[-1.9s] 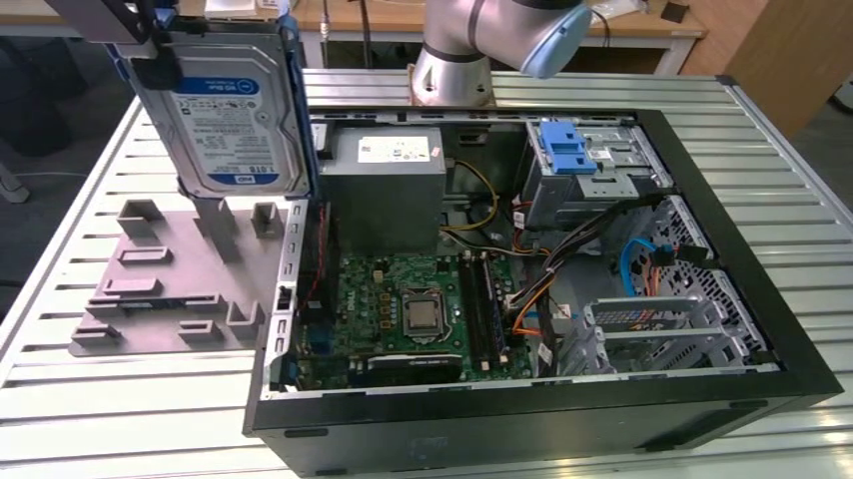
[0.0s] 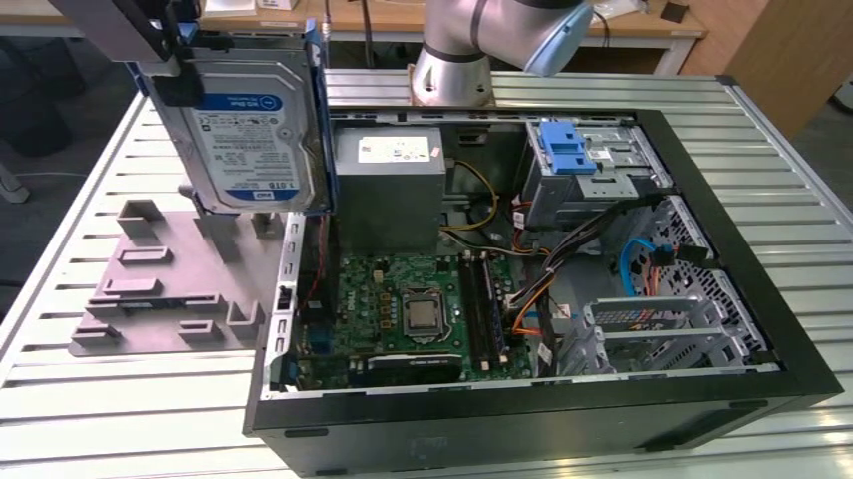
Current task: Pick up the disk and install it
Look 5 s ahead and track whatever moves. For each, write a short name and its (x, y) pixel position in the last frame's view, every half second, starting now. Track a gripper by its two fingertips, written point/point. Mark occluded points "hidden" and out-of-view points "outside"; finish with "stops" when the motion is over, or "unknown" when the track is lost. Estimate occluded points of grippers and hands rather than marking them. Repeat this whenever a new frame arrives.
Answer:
hard disk in blue caddy: (243, 126) (263, 130) (283, 134) (303, 138) (324, 142) (343, 145) (362, 146) (382, 147) (411, 148) (446, 149) (469, 150)
gripper: (204, 84)/(194, 107) (217, 89)/(207, 113) (228, 97)/(219, 122) (244, 103)/(236, 128) (279, 104)/(272, 129) (310, 105)/(306, 130) (328, 106)/(325, 131) (340, 107)/(338, 132) (373, 108)/(373, 133) (406, 109)/(408, 134) (435, 110)/(439, 134)

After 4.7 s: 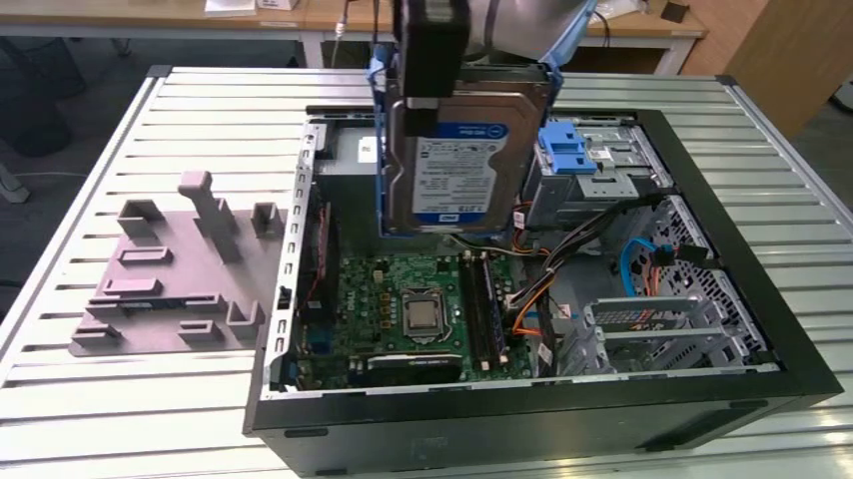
hard disk in blue caddy: (460, 149) (474, 150) (489, 151) (494, 152) (495, 153) (496, 156) (502, 158) (512, 160) (522, 161) (532, 163) (541, 170)
gripper: (419, 109)/(422, 134) (442, 110)/(446, 135) (452, 111)/(457, 136) (452, 111)/(457, 136) (453, 113)/(457, 138) (453, 115)/(458, 140) (453, 116)/(458, 141) (456, 118)/(461, 143) (480, 118)/(486, 142) (496, 118)/(504, 143) (500, 125)/(507, 150)

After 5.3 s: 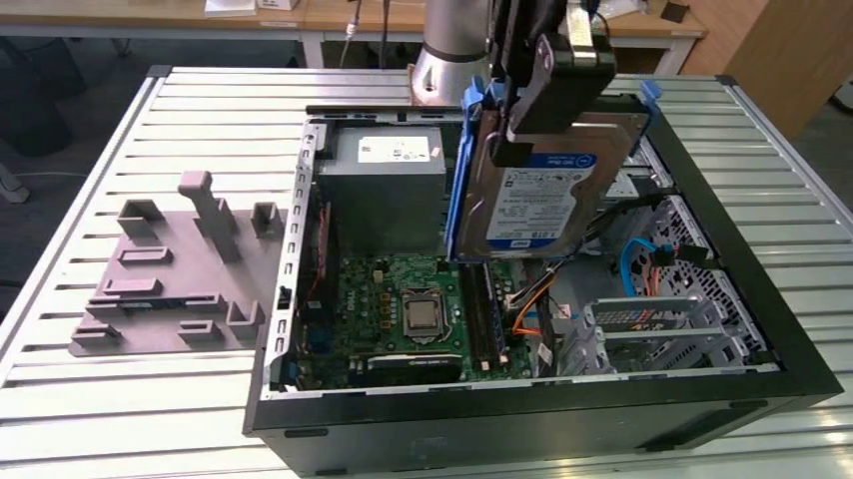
hard disk in blue caddy: (545, 180) (558, 193) (567, 202) (576, 208) (590, 225) (610, 234) (623, 243) (637, 248) (652, 250) (671, 251) (693, 251)
gripper: (502, 136)/(510, 162) (510, 151)/(519, 180) (528, 156)/(538, 185) (532, 164)/(542, 194) (539, 185)/(550, 217) (567, 191)/(580, 223) (582, 200)/(595, 232) (595, 205)/(609, 237) (608, 206)/(622, 238) (631, 207)/(647, 239) (653, 208)/(670, 239)

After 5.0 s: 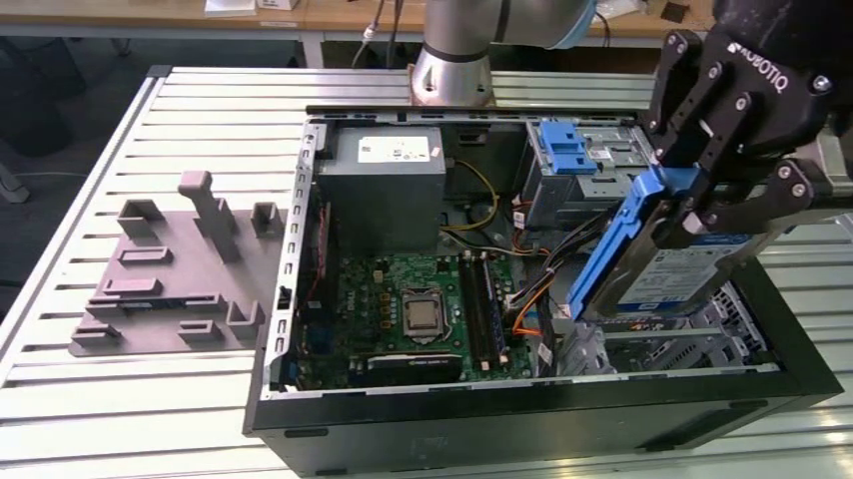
hard disk in blue caddy: (693, 251) (701, 253) (708, 254) (716, 255) (718, 258) (718, 262) (715, 267) (712, 271) (672, 310) (642, 338) (642, 338)
gripper: (653, 208)/(670, 239) (664, 208)/(681, 240) (677, 209)/(695, 241) (683, 212)/(701, 243) (683, 216)/(701, 247) (683, 219)/(701, 250) (681, 224)/(698, 254) (678, 228)/(695, 259) (674, 233)/(691, 265) (667, 237)/(687, 275) (665, 253)/(675, 274)

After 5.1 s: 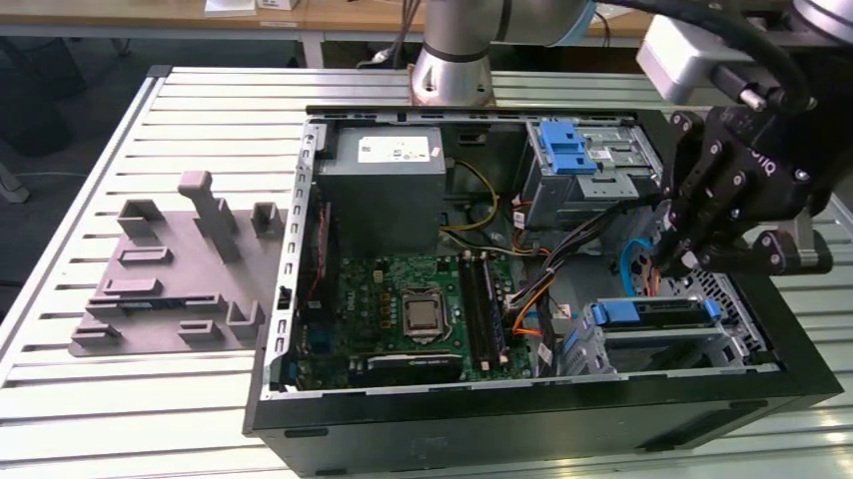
gripper: (665, 257)/(673, 273) (663, 271)/(664, 272) (660, 276)/(660, 276) (657, 279)/(657, 279) (656, 280)/(656, 281) (659, 280)/(659, 281) (677, 279)/(677, 280) (694, 278)/(694, 279) (713, 274)/(713, 274) (718, 269)/(718, 269) (708, 255)/(708, 256)

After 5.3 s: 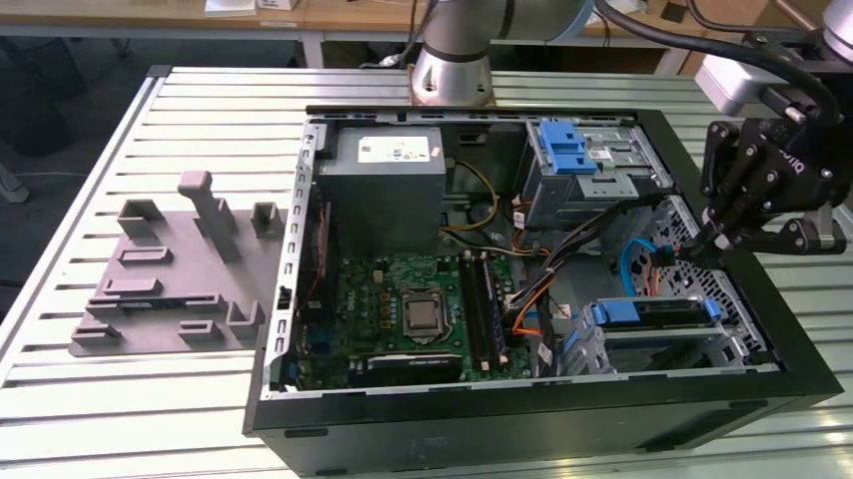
gripper: (704, 250)/(705, 251) (707, 251)/(708, 251) (704, 246)/(706, 250) (695, 242)/(699, 250) (688, 236)/(694, 249) (687, 237)/(694, 250) (686, 240)/(692, 253) (688, 245)/(690, 251) (685, 246)/(688, 251) (686, 249)/(688, 255) (691, 255)/(693, 260)

